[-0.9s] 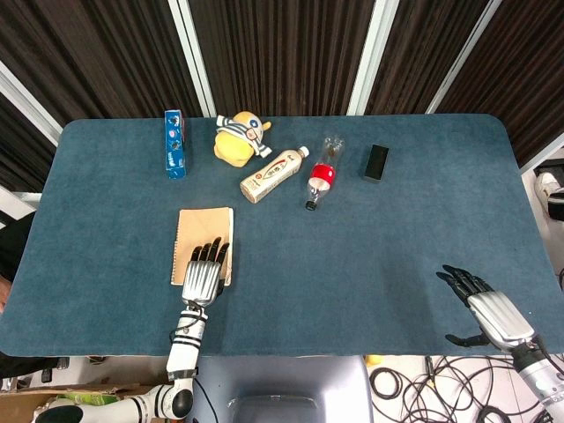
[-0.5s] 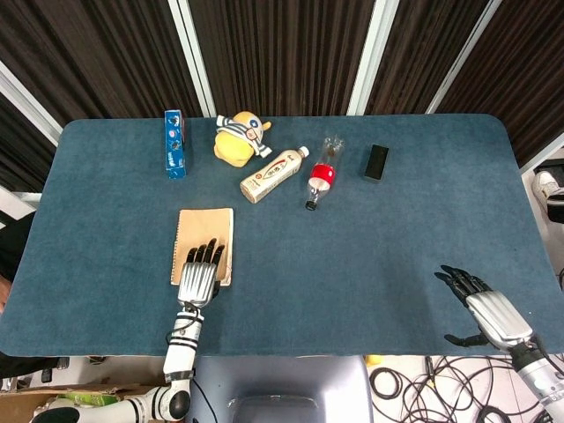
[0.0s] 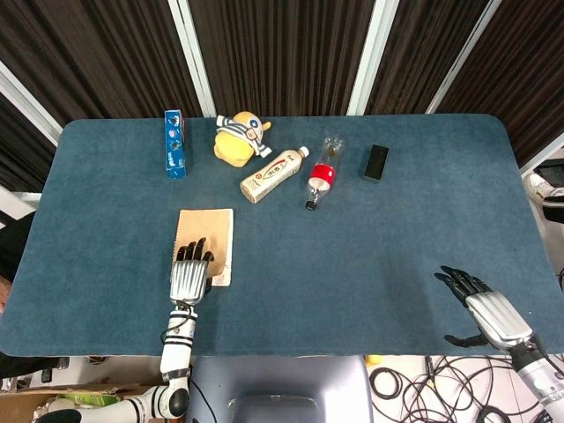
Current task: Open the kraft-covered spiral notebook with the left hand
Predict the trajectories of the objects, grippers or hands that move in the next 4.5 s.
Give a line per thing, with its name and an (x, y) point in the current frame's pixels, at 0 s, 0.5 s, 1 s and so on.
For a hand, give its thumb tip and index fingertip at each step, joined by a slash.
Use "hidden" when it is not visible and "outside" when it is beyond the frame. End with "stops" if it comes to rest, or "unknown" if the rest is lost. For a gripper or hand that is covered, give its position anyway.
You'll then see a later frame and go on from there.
kraft-covered spiral notebook: (203, 247) (202, 249) (196, 248) (180, 242) (171, 241) (165, 239) (159, 237) (155, 239) stops
left robot hand: (210, 276)/(212, 256) (200, 263)/(201, 253) (173, 248)/(173, 240) (137, 235)/(136, 227) (121, 237)/(117, 223) (115, 244)/(96, 210) (95, 246)/(75, 204) (71, 245)/(52, 202) (87, 261)/(73, 216) (81, 286)/(74, 241)
right robot hand: (445, 338)/(434, 274) (443, 338)/(432, 276) (443, 338)/(431, 277) (442, 338)/(430, 277) (443, 338)/(431, 277) (443, 338)/(431, 277) (443, 338)/(432, 277) (442, 337)/(432, 275) (446, 325)/(443, 263) (448, 322)/(448, 260)

